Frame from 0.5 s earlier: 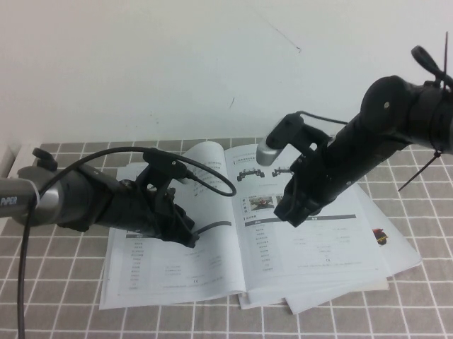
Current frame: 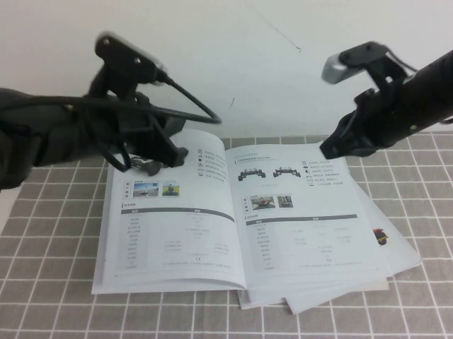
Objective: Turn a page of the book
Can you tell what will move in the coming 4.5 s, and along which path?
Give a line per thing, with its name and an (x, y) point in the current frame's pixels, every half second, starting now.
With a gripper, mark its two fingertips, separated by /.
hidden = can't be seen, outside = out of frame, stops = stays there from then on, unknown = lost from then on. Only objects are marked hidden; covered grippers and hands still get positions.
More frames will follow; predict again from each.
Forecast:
printed book page: (176, 208) (175, 207) (175, 206) (175, 206) (176, 202) (177, 199) (178, 196) stops
robot's left gripper: (186, 123)/(186, 123) (110, 149)/(110, 149) outside (21, 294)/(21, 294) outside outside outside stops
robot's right gripper: (324, 151)/(324, 151) (435, 63)/(435, 63) outside outside outside outside outside outside outside outside

